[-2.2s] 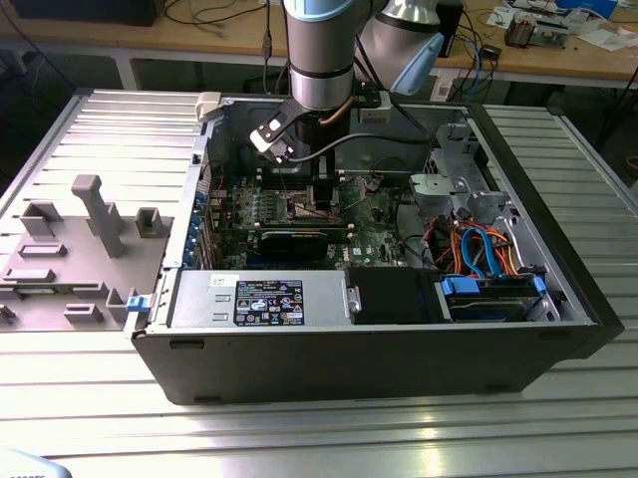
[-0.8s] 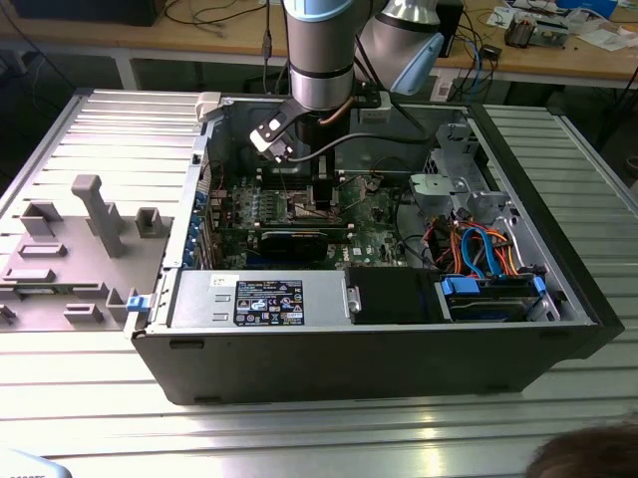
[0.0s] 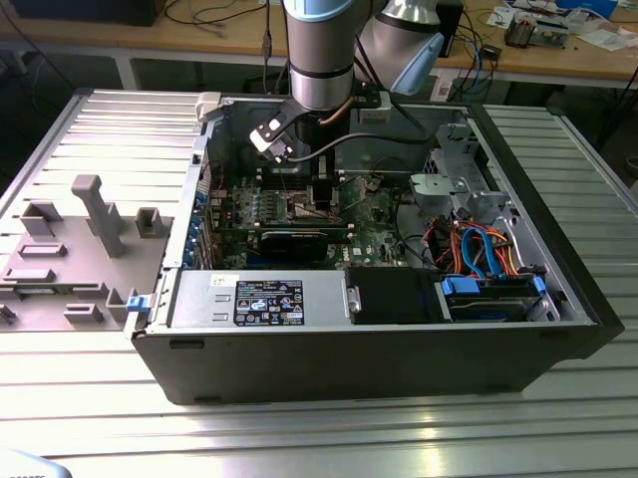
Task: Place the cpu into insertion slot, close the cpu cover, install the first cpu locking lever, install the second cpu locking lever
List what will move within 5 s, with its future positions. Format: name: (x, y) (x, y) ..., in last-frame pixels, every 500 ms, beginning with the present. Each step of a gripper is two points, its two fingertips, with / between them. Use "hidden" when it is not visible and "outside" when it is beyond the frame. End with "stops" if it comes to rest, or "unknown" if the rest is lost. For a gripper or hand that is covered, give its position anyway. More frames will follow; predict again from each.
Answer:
gripper: (323, 207)/(322, 188) (322, 207)/(322, 188) (321, 206)/(320, 187) (317, 207)/(316, 188) (314, 210)/(313, 191) (313, 212)/(312, 193) stops

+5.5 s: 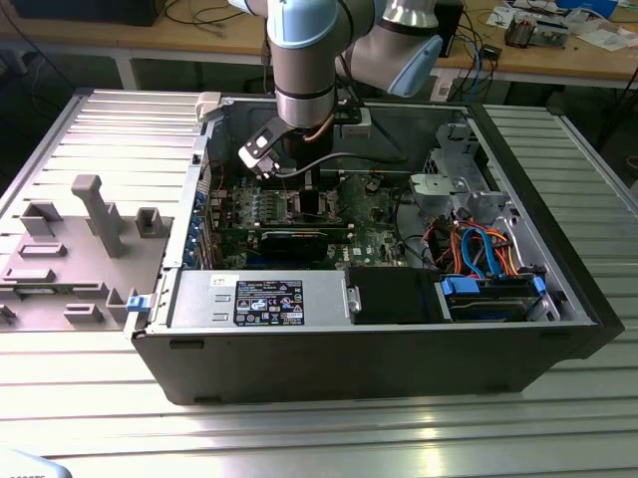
gripper: (310, 217)/(309, 196) (310, 217)/(309, 193) (310, 212)/(310, 188) (311, 207)/(310, 184) (310, 203)/(310, 192) stops

